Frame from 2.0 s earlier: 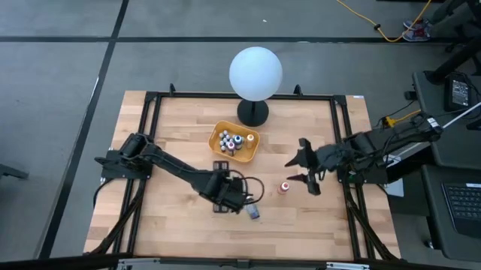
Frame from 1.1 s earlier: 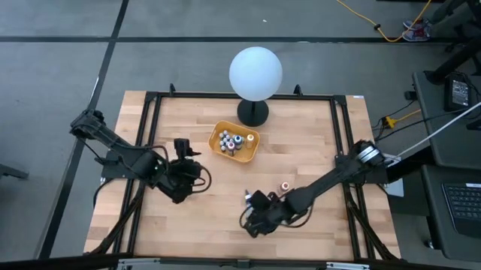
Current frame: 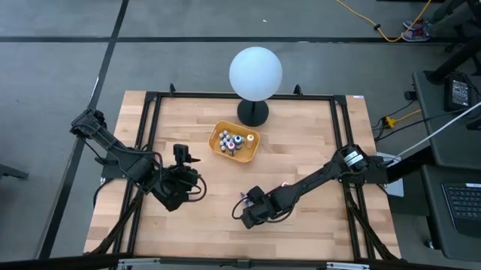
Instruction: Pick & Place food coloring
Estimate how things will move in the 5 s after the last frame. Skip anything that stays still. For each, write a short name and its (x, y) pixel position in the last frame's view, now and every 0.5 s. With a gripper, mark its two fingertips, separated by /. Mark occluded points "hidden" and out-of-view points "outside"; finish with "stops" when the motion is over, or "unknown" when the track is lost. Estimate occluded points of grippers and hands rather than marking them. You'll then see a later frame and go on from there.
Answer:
blue food coloring bottle: (249, 202) (244, 205) (235, 199) (225, 192) (221, 188) (220, 188) (219, 189) (217, 186) stops
robot's left gripper: (200, 160)/(200, 174) (200, 162)/(200, 176) (204, 172)/(203, 187) (213, 183)/(209, 198) (217, 179)/(214, 193) (220, 182)/(216, 197) (219, 185)/(215, 199) (212, 176)/(209, 189) (211, 177)/(208, 189) (210, 180)/(209, 187) (211, 181)/(209, 188)
robot's right gripper: (251, 218)/(261, 211) (250, 219)/(254, 215) (244, 209)/(246, 203) (234, 200)/(237, 194) (227, 194)/(229, 187) (221, 193)/(223, 187) (221, 193)/(223, 186) (223, 191)/(225, 184) (223, 191)/(225, 184) (222, 190)/(225, 183) (221, 194)/(223, 184)

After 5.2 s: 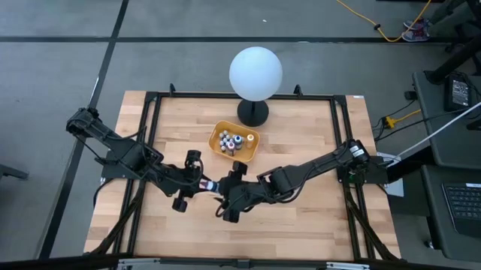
blue food coloring bottle: (213, 187) (218, 172) (231, 157) (243, 147) hidden hidden hidden hidden hidden hidden hidden
robot's left gripper: (211, 181)/(209, 188) (210, 168)/(209, 175) (225, 152)/(225, 159) (237, 141)/(237, 147) (237, 143)/(237, 149) (241, 142)/(241, 148) (240, 144)/(240, 149) (241, 142)/(240, 149) (242, 136)/(242, 145) (239, 127)/(240, 137) (232, 122)/(234, 133)
robot's right gripper: (215, 199)/(219, 184) (247, 184)/(253, 169) (284, 162)/(290, 148) (304, 170)/(301, 155) (305, 169)/(302, 154) (306, 171)/(302, 156) (306, 171)/(302, 156) (306, 171)/(302, 156) (306, 171)/(302, 156) (303, 182)/(299, 168) (288, 195)/(285, 181)

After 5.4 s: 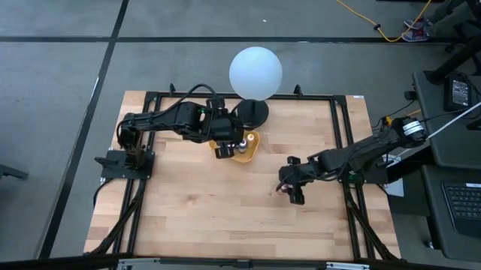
red food coloring bottle: (283, 188) (283, 188) (265, 162) (241, 154) hidden hidden hidden hidden (244, 154) stops
robot's left gripper: (230, 120)/(232, 131) (230, 120)/(231, 131) (216, 108)/(220, 120) (196, 95)/(202, 106) (197, 97)/(203, 108) (198, 97)/(203, 109) (198, 97)/(203, 109) (191, 95)/(197, 107) (189, 144)/(189, 144) (192, 139)/(192, 139) (191, 148)/(191, 148)
robot's right gripper: (282, 192)/(282, 182) (282, 190)/(282, 185) (265, 166)/(265, 160) (240, 156)/(240, 150) (234, 155)/(234, 149) (235, 156)/(235, 150) (236, 159)/(236, 151) (233, 150)/(234, 139) (272, 127)/(272, 125) (275, 128)/(275, 127) (274, 130)/(274, 130)

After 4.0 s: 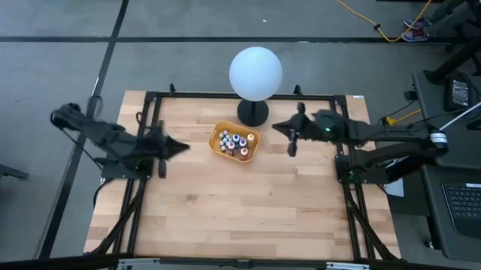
robot's right gripper: (272, 127)/(272, 125) (275, 128)/(275, 127) (274, 130)/(274, 130) (285, 138)/(285, 138) (299, 158)/(299, 158) (301, 148)/(301, 148) (300, 151)/(300, 151) stops

